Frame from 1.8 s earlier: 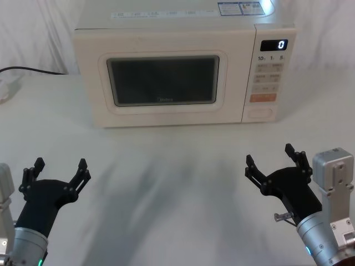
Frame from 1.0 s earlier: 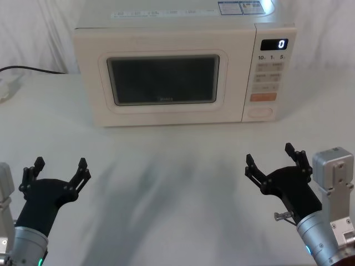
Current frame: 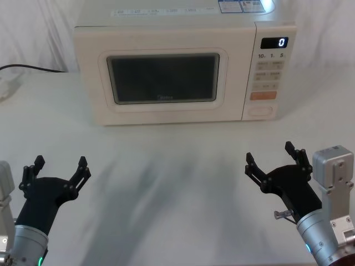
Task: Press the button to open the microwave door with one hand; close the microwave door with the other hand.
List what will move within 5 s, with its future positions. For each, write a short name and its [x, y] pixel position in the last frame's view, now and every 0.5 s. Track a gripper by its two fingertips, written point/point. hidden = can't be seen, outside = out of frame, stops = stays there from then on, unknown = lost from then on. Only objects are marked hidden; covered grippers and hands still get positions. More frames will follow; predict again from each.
robot's right gripper: [249, 155]/[286, 145] [249, 155]/[286, 145] [249, 155]/[286, 145] [249, 155]/[286, 145] [249, 155]/[286, 145] [255, 152]/[279, 146] [265, 152]/[272, 150] [268, 152]/[270, 152] [271, 144]/[272, 143] [275, 131]/[276, 131] [271, 117]/[272, 117]

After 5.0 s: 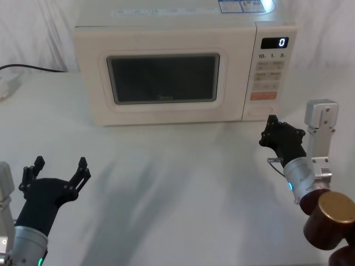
cream microwave door with dark window: [166, 78] [166, 78] [166, 78] [166, 78] [167, 77] [168, 76] [168, 76] [166, 77] [166, 78] [160, 94] [150, 118]
robot's right gripper: [271, 117]/[272, 117] [266, 113]/[267, 113] [262, 113]/[263, 113] [260, 112]/[261, 112] [259, 110]/[260, 110] [261, 108]/[262, 108] stops

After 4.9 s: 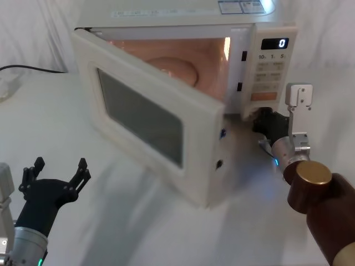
cream microwave door with dark window: [152, 117] [141, 122] [130, 128] stops
robot's left gripper: [45, 162]/[85, 163] [45, 162]/[85, 163] [45, 162]/[85, 163] [45, 162]/[85, 163] [45, 162]/[85, 163] [45, 162]/[85, 163] [45, 162]/[85, 163] [45, 162]/[85, 163] [47, 162]/[83, 163] [55, 162]/[75, 163] [63, 165]/[65, 165]
robot's right gripper: [263, 107]/[264, 107] [265, 112]/[266, 112] [271, 121]/[272, 121] [283, 124]/[284, 124] [285, 125]/[286, 125] [283, 124]/[288, 124] [275, 123]/[295, 123] [268, 124]/[302, 123] stops

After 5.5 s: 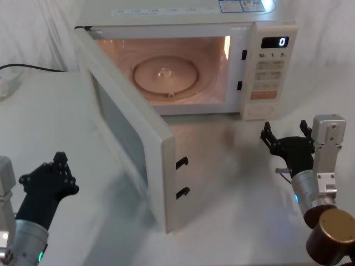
cream microwave door with dark window: [128, 129] [128, 129] [128, 129] [135, 125] [149, 117] [160, 107] [166, 97] [168, 90] [168, 85] [168, 82] [167, 80]
robot's left gripper: [64, 159]/[65, 159] [74, 129]/[75, 130] [91, 104]/[93, 104] [113, 95]/[114, 95] [130, 87]/[131, 87] [147, 77]/[148, 78] [162, 71]/[163, 72] [171, 68]/[172, 68] [178, 60]/[179, 60] [186, 58]/[187, 58] [191, 54]/[192, 54]

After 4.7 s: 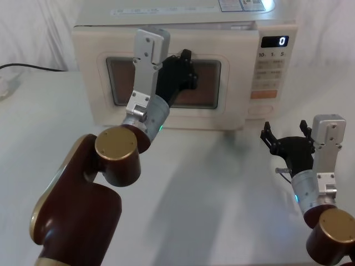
robot's left gripper: [189, 57]/[190, 57] [191, 52]/[192, 52] [191, 49]/[192, 50] [192, 49]/[193, 49] [194, 49]/[196, 50] [194, 49]/[196, 49] [183, 65]/[183, 65] [158, 83]/[159, 83] [125, 107]/[127, 107] [106, 132]/[107, 132] [99, 137]/[100, 137]

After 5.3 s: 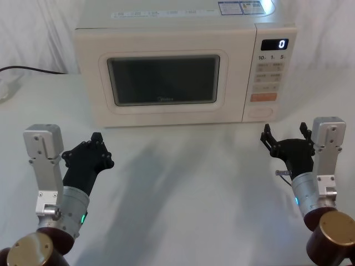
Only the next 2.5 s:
robot's left gripper: [100, 137]/[101, 137] [98, 136]/[105, 136] [90, 134]/[114, 135] [84, 135]/[120, 135] stops

